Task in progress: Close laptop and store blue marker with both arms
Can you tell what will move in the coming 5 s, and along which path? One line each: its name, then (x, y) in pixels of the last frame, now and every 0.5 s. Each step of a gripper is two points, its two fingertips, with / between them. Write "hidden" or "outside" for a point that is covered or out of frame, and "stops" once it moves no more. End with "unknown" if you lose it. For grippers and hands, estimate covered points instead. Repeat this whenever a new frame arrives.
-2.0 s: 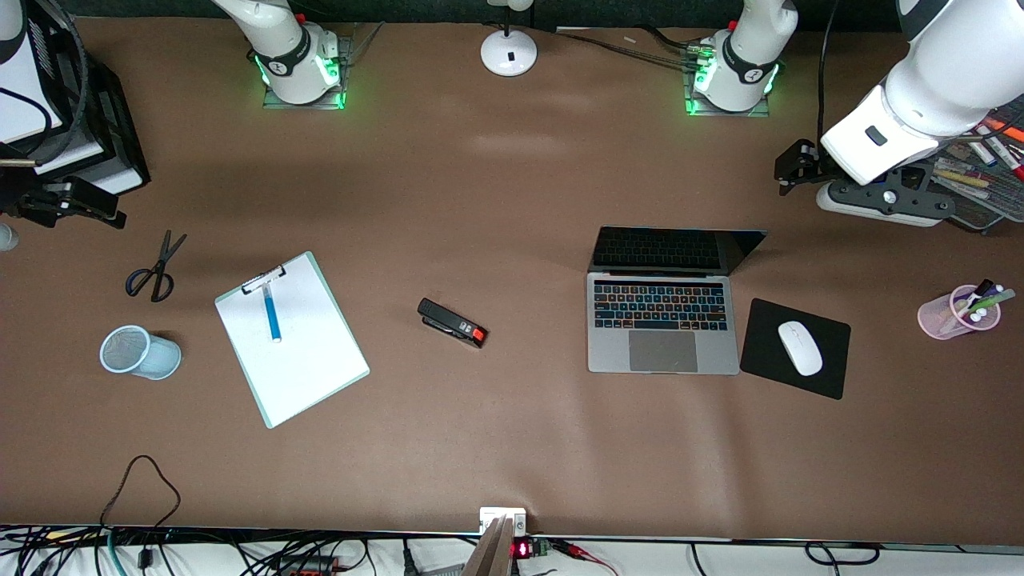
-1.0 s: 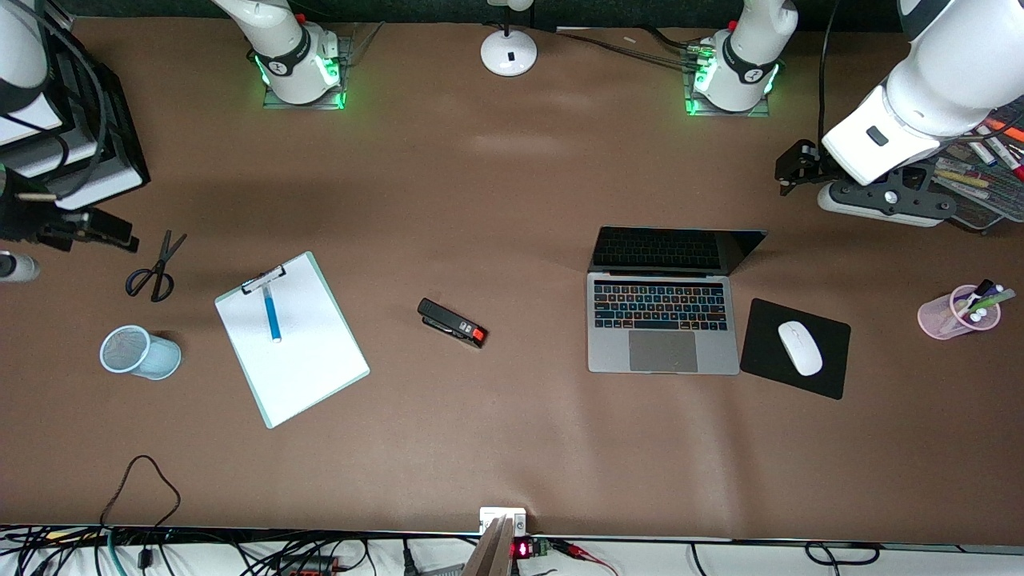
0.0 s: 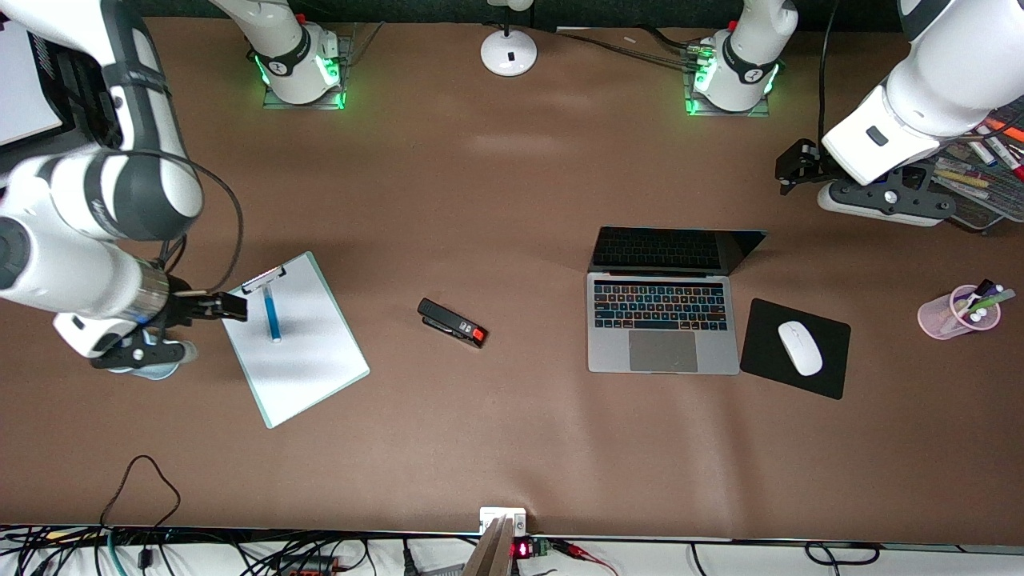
robot's left gripper: (784, 188)/(848, 199) (784, 188)/(848, 199) (784, 188)/(848, 198) (782, 185)/(843, 195) (793, 192)/(808, 194) (781, 181)/(782, 181) (716, 189)/(717, 189) (678, 199)/(678, 199) (679, 218)/(680, 218) (681, 240)/(682, 240) (686, 258)/(687, 258)
robot's right gripper: (190, 321)/(241, 316) (212, 333)/(259, 330) (229, 339)/(275, 333) (237, 337)/(282, 331) (242, 332)/(284, 326) (243, 335)/(283, 328) (249, 336)/(280, 328) (251, 336)/(280, 328) (256, 336)/(281, 328) (261, 336)/(279, 330) (265, 335)/(277, 331)

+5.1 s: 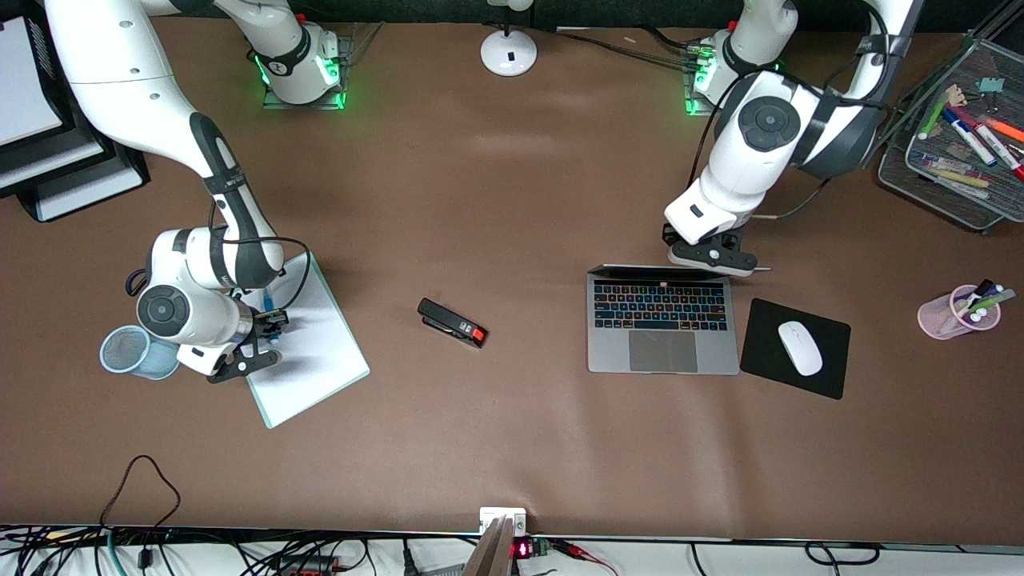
blue marker: (270, 312) (267, 322) (255, 332) (206, 344) (158, 330) (109, 317) (77, 310) (91, 321) (105, 331) (116, 340) (120, 341)
robot's left gripper: (686, 260)/(686, 260) (683, 275)/(684, 275) (678, 293)/(679, 293) (675, 306)/(675, 307) (676, 313)/(676, 313) (667, 329)/(668, 329) (669, 339)/(669, 339) (667, 354)/(667, 354) (665, 357)/(665, 357) (666, 358)/(667, 358) (695, 327)/(696, 327)
robot's right gripper: (265, 335)/(277, 331) (268, 336)/(276, 333) (254, 357)/(263, 355) (207, 358)/(216, 354) (156, 351)/(165, 344) (95, 339)/(103, 330) (81, 313)/(86, 303) (114, 313)/(117, 304) (115, 329)/(119, 320) (114, 335)/(118, 326) (124, 335)/(127, 326)

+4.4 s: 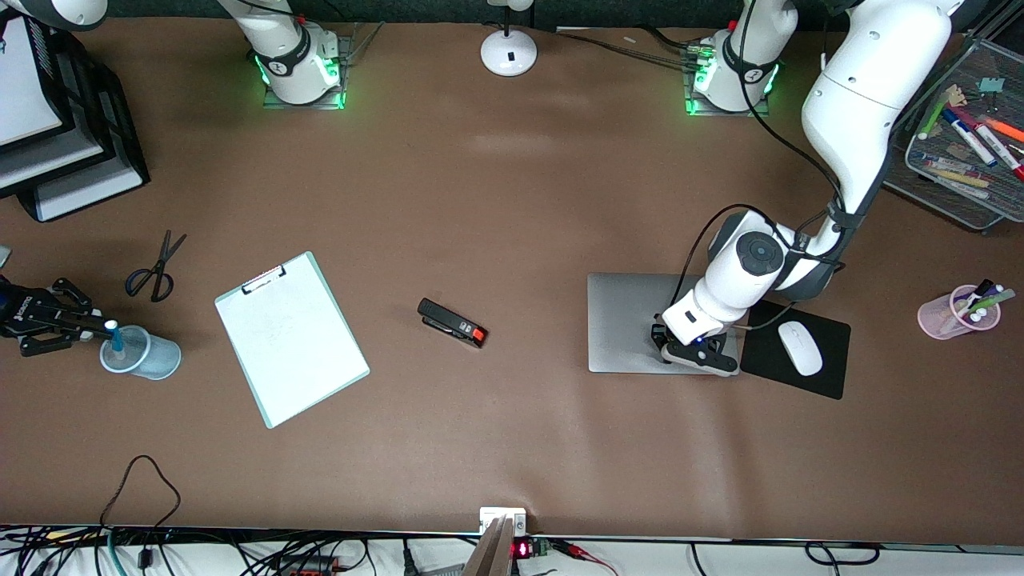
blue marker: (115, 339) (119, 340) (123, 342) (127, 343) (133, 345) (139, 349) (144, 360) stops
robot's left gripper: (665, 357)/(665, 357) (685, 342)/(686, 342) (713, 283)/(723, 286) (720, 252)/(769, 264) (778, 212)/(841, 220) (832, 217)/(898, 219) (823, 207)/(887, 208) stops
robot's right gripper: (116, 336)/(120, 327) (119, 335)/(123, 326) (127, 336)/(130, 328) (126, 338)/(130, 329) (133, 338)/(136, 330) (126, 345)/(135, 325) (103, 355)/(123, 310) (90, 348)/(108, 299) (90, 348)/(109, 294) (121, 341)/(140, 284) (147, 315)/(176, 263)

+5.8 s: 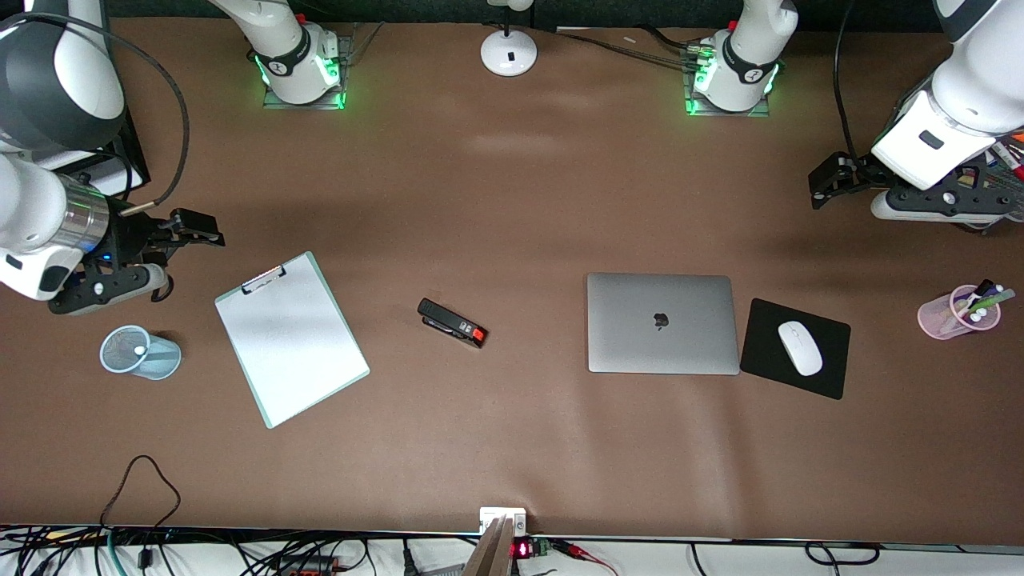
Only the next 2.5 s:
robot's right gripper: (165, 260)/(218, 241) (87, 223)/(150, 223) (25, 220)/(93, 224) (37, 217)/(102, 221) (37, 202)/(102, 205) (43, 199)/(107, 203)

